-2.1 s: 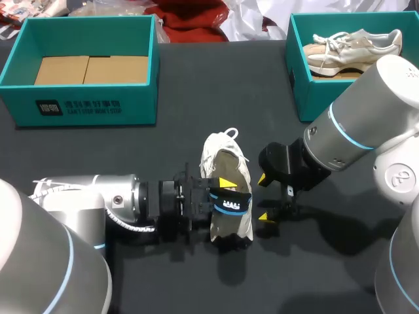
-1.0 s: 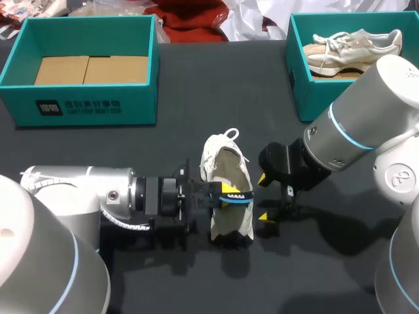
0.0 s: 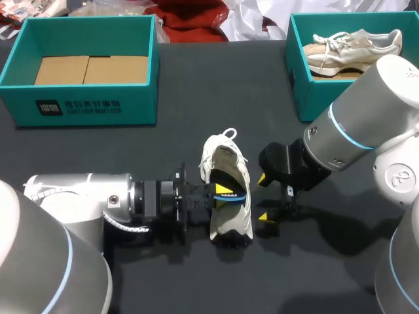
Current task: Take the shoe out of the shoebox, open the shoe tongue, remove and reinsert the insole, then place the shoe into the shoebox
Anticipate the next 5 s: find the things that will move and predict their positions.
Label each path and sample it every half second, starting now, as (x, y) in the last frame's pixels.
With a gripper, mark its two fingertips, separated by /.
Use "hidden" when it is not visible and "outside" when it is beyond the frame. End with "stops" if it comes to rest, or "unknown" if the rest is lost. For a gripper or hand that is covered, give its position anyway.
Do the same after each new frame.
robot's left gripper: (232, 195)/(232, 197) (234, 187)/(235, 196) (238, 194)/(238, 196) (231, 192)/(231, 195) (234, 188)/(234, 198) (234, 196)/(234, 199) (236, 194)/(236, 197) (237, 188)/(236, 200) (234, 197)/(234, 199) stops

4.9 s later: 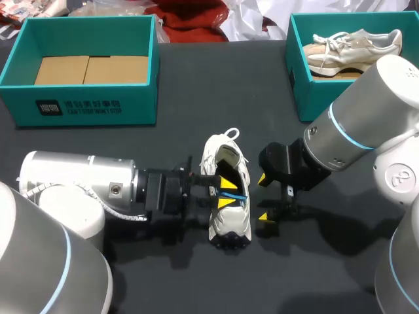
robot's left gripper: (236, 190)/(234, 200) (233, 198)/(233, 200) (235, 187)/(233, 200) (226, 180)/(222, 195) (217, 175)/(211, 188) (211, 170)/(204, 180) (207, 163)/(198, 173) (202, 161)/(191, 169) (190, 162)/(190, 162) (194, 170)/(194, 170) (207, 182)/(207, 182)
robot's right gripper: (262, 221)/(261, 189) (262, 221)/(261, 189) (262, 221)/(261, 189) (262, 221)/(261, 189) (265, 218)/(264, 186) (289, 213)/(289, 182) (300, 213)/(299, 181) (317, 210)/(318, 179) (322, 208)/(323, 177) stops

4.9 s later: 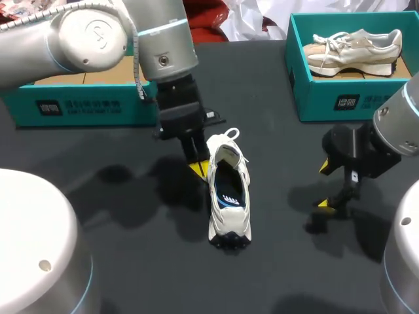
robot's left gripper: (204, 176)/(203, 176) (214, 185)/(214, 185) (217, 201)/(217, 201) (226, 212)/(225, 212) (226, 204)/(225, 204) (224, 218)/(224, 218) (233, 205)/(233, 205) (223, 217)/(223, 217) (234, 212)/(234, 212) (230, 227)/(230, 227) (231, 207)/(231, 207)

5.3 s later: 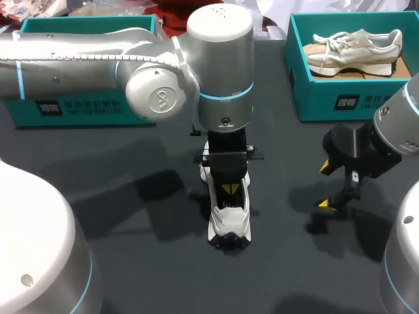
robot's left gripper: (230, 191)/(230, 191) (229, 186)/(229, 186) (233, 191)/(220, 193) (244, 187)/(208, 193) (246, 175)/(209, 180) (244, 148)/(208, 154) (233, 134)/(217, 137) (229, 157)/(216, 159) (235, 176)/(225, 177) (234, 183)/(224, 184) (234, 160)/(215, 166)

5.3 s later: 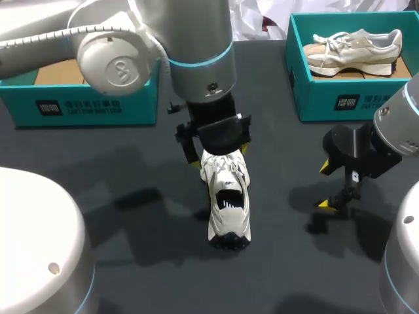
robot's left gripper: (237, 152)/(202, 165) (236, 152)/(203, 175) (226, 150)/(208, 184) (213, 155)/(215, 192) (217, 166)/(223, 202) (221, 186)/(226, 221) (223, 190)/(227, 225) (229, 196)/(234, 230) (229, 204)/(235, 237) (230, 206)/(236, 239) (229, 218)/(233, 244)

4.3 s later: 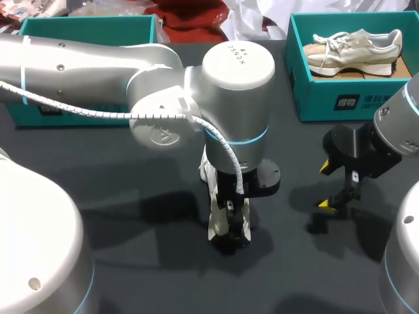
white sneaker with black sole: (227, 190) (227, 190) (231, 187) (234, 184) (230, 181) (224, 149) (215, 121) (202, 90) (167, 48) (141, 28) (118, 14)
robot's left gripper: (230, 205)/(235, 237) (230, 214)/(234, 243) (230, 221)/(235, 245) (234, 233)/(235, 240) (233, 231)/(235, 237) (229, 196)/(231, 201) (217, 162)/(218, 167) (210, 144)/(211, 149) (166, 90)/(167, 94) (151, 78)/(152, 82) (115, 47)/(117, 50)

